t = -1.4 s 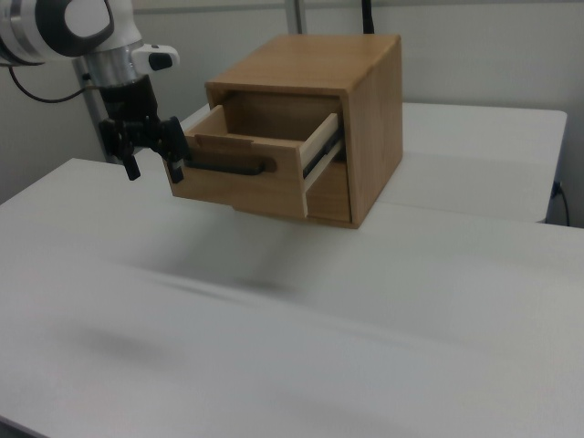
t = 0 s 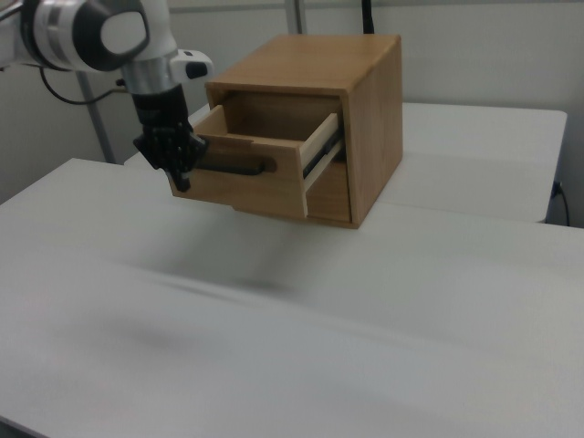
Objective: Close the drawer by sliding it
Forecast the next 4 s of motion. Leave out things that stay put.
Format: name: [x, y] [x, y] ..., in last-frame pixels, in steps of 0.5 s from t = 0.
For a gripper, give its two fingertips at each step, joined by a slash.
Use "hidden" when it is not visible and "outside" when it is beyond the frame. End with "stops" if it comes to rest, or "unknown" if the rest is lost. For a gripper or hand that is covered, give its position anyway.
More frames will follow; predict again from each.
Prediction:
wooden drawer with black handle: [255, 157] [261, 149] [267, 142] [274, 133] [278, 126] stops
gripper: [186, 189]/[185, 189] [222, 197]/[221, 197] [248, 164]/[246, 164] [262, 141]/[261, 141] [271, 133]/[270, 132] [265, 144]/[264, 144] [229, 173]/[228, 173] [179, 187]/[176, 186] [180, 187]/[153, 182]

